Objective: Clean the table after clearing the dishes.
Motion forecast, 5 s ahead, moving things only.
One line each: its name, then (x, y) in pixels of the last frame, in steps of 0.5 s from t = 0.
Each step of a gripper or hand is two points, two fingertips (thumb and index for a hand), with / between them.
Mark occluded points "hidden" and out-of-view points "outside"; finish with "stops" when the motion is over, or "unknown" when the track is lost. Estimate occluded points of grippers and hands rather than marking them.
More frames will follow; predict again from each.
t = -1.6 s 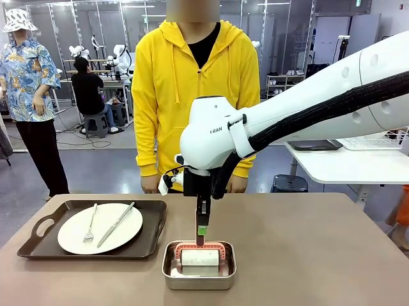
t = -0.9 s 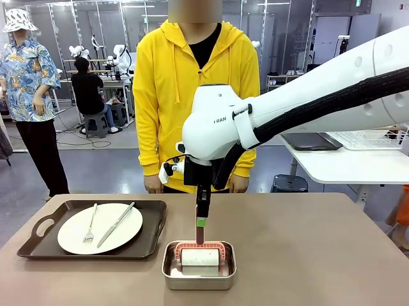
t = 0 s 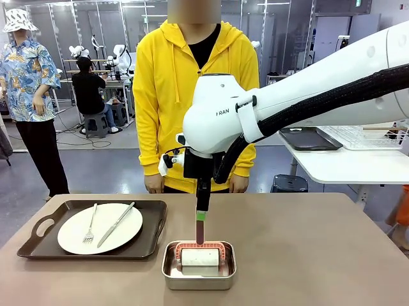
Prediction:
hand on the left: (162, 192)/(158, 196) (162, 192)/(158, 196) (162, 192)/(158, 196) (162, 192)/(158, 196) (161, 192)/(157, 196) (161, 192)/(157, 196) (163, 192)/(159, 196) (164, 192)/(160, 196) (162, 192)/(158, 196) (146, 189)/(141, 194) (120, 184)/(115, 190)
hand on the right: (231, 191)/(235, 194) (231, 191)/(235, 194) (231, 191)/(234, 194) (230, 191)/(234, 194) (229, 191)/(233, 194) (229, 191)/(233, 194) (231, 191)/(235, 195) (231, 191)/(235, 195) (230, 191)/(234, 195) (218, 189)/(221, 193) (200, 185)/(201, 190)
robot's right gripper: (201, 200)/(199, 219) (201, 200)/(200, 219) (201, 200)/(200, 219) (201, 200)/(200, 219) (200, 179)/(193, 190) (214, 168)/(210, 158) (269, 180)/(274, 164) (335, 191)/(342, 172) (395, 194)/(406, 175) outside outside

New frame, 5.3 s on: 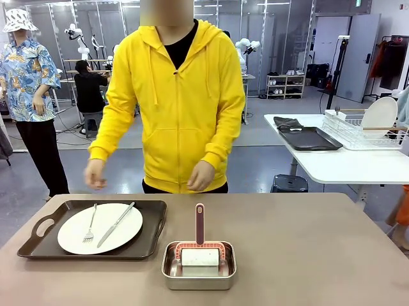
dark brown tray with handles: (98, 230) (98, 230) (125, 215) (175, 196) (249, 164) (307, 131) (303, 129) (307, 136) stops
white plate: (100, 228) (100, 228) (126, 214) (175, 193) (247, 162) (306, 129) (301, 128) (305, 134) stops
silver fork: (91, 224) (91, 224) (116, 210) (164, 192) (239, 163) (303, 132) (297, 129) (303, 136) stops
silver table knife: (116, 225) (116, 225) (139, 211) (184, 190) (250, 160) (302, 128) (296, 126) (302, 132) stops
hand on the left: (105, 182)/(99, 188) (70, 202)/(58, 205) (91, 194)/(80, 198) (135, 180)/(127, 185) (215, 163)/(210, 168) (297, 145)/(291, 149) (303, 140)/(297, 144) (304, 145)/(297, 149) (283, 155)/(277, 159) (263, 164)/(257, 168) (287, 140)/(282, 144)
hand on the right: (189, 183)/(189, 189) (162, 205)/(168, 211) (178, 191)/(184, 198) (212, 173)/(220, 178) (254, 147)/(257, 152) (281, 119)/(277, 125) outside (282, 119)/(281, 124) (282, 118)/(284, 120) (281, 116)/(286, 115) (278, 119)/(282, 119)
robot's left gripper: outside outside outside outside outside outside (29, 176)/(27, 195) (78, 159)/(67, 164) (129, 163)/(122, 153) (156, 197)/(156, 183) (157, 203)/(158, 188)

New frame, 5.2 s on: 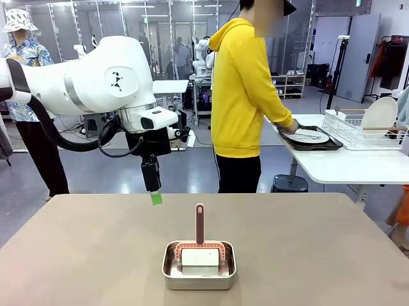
pink lint roller: (200, 246) (200, 246) (200, 246) (200, 246) (200, 246) (200, 246) (200, 246) (200, 246) (200, 247) (194, 237) (185, 220)
silver table knife: (303, 134) (298, 124) (293, 109) (297, 107) (303, 105) (305, 103) (299, 102) (315, 99) (330, 96) (336, 99) (337, 106)
dark gray cloth: (286, 122) (283, 115) (293, 107) (302, 106) (314, 100) (314, 98) (297, 105) (290, 107) (284, 110) stops
hand on the left: (297, 130)/(292, 134) (298, 124)/(295, 129) (297, 110)/(295, 115) (294, 107)/(293, 114) (295, 108)/(292, 115) (300, 104)/(297, 110) (298, 100)/(297, 107) (316, 95)/(314, 101) (333, 89)/(332, 95) (333, 97)/(331, 103) (320, 114)/(317, 119)
hand on the right: (276, 120)/(281, 120) (274, 109)/(279, 110) (281, 96)/(288, 96) (288, 98)/(295, 96) (302, 96)/(311, 95) (305, 93)/(311, 94) (286, 94)/(293, 96) outside outside outside outside
robot's left gripper: (157, 202)/(158, 187) (160, 203)/(162, 187) (187, 203)/(188, 187) (192, 202)/(194, 187) (198, 211)/(200, 196) (201, 219)/(203, 204) (201, 229)/(203, 214) (201, 232)/(202, 220) (202, 231)/(202, 226) (202, 231)/(202, 228) (202, 219)/(201, 216)

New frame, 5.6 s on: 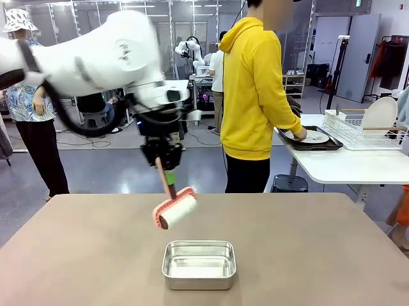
pink lint roller: (173, 201) (162, 212) (153, 219) (151, 212) (153, 211) (151, 219) (146, 224) (137, 228) (119, 228) (100, 229) (82, 231)
silver fork: (305, 138) (301, 124) (298, 111) (301, 102) (297, 104) (295, 101) (320, 92) (335, 93) (335, 106) (336, 110) (337, 114)
dark gray cloth: (289, 108) (294, 110) (299, 110) (302, 103) (296, 106) (301, 105) (287, 108) (276, 110) (270, 112) hidden hidden
hand on the left: (305, 135)/(301, 140) (301, 121)/(297, 127) (298, 109)/(295, 116) (302, 103)/(299, 110) (297, 104)/(294, 112) (292, 103)/(289, 110) (318, 94)/(316, 100) (333, 93)/(331, 98) (333, 101)/(330, 107) (325, 118)/(322, 124) (317, 134)/(314, 141)
hand on the right: outside outside (290, 102)/(298, 103) (293, 95)/(300, 95) (286, 97)/(293, 97) (295, 96)/(300, 95) outside outside outside outside outside
robot's left gripper: (174, 182)/(170, 180) (149, 204)/(143, 204) (149, 205)/(144, 205) (146, 196)/(140, 197) (146, 197)/(141, 198) (143, 206)/(139, 208) (140, 213)/(136, 216) (129, 216)/(125, 219) (110, 216)/(106, 220) (87, 217)/(83, 220) (70, 219)/(67, 223)

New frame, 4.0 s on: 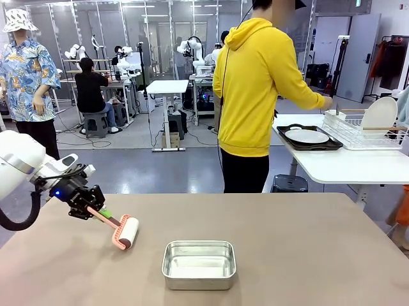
pink lint roller: (119, 228) (100, 229) (82, 231) (65, 232) (49, 232) (42, 228) (37, 222) stops
white plate: (307, 136) (307, 136) (307, 136) (303, 129) (298, 120) (301, 117) (306, 117) (305, 115) stops
silver fork: (335, 106) (336, 110) (337, 114) stops
dark gray cloth: (270, 112) hidden hidden hidden (303, 110) (303, 109) (304, 108) (308, 105) (312, 103) (304, 105) (302, 105)
hand on the left: (333, 101)/(330, 107) (325, 118)/(322, 124) (317, 134)/(314, 141) (311, 125)/(307, 134) (304, 110)/(300, 121) (302, 109)/(299, 119) (302, 112)/(299, 120) (301, 110)/(298, 118) (300, 109)/(297, 116) stops
hand on the right: outside outside outside outside (296, 106)/(304, 106) (295, 105)/(302, 105) (294, 105)/(301, 103) (297, 103)/(305, 101) (301, 100)/(309, 99) (296, 102)/(303, 101) (295, 101)/(302, 101)
robot's left gripper: (110, 216)/(106, 220) (87, 217)/(83, 220) (70, 219)/(67, 223) (47, 221)/(45, 225) (34, 222)/(31, 225) (26, 217)/(22, 220) (23, 209)/(19, 213) stops

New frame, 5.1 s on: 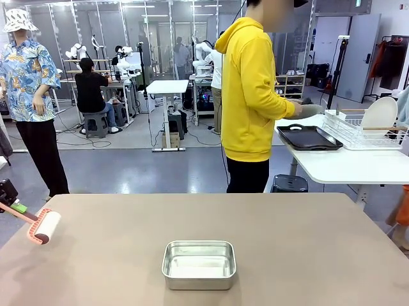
pink lint roller: (37, 224) (33, 200) (89, 183) (129, 200) (160, 216) (182, 225) (194, 230) (197, 237) (194, 245) stops
white plate: (303, 112) (310, 99) (348, 87) (360, 103) (366, 113) stops
dark gray cloth: (302, 105) (288, 113) (281, 109) (275, 109) (274, 109) (279, 108) (285, 114) (290, 123) stops
hand on the left: (302, 107)/(299, 115) (315, 98)/(311, 105) (360, 76)/(357, 84) (367, 88)/(369, 92) (376, 100)/(383, 98) (374, 110)/(382, 108) (329, 135)/(330, 136) (274, 161)/(266, 167) (275, 157)/(267, 162) (271, 155)/(263, 160) (271, 153)/(264, 157)
hand on the right: (295, 101)/(302, 101) outside outside outside outside (279, 100)/(284, 99) (283, 110)/(289, 109) (287, 123)/(296, 121) (287, 121)/(295, 120) outside outside
robot's left gripper: (24, 211)/(20, 214) (23, 188)/(20, 189) (78, 168)/(78, 165) (129, 183)/(131, 179) (158, 200)/(161, 196) (185, 209)/(187, 205) (195, 216)/(196, 212) (196, 224)/(197, 220) (193, 231)/(195, 227) (194, 231)/(195, 227) (197, 233)/(197, 229)

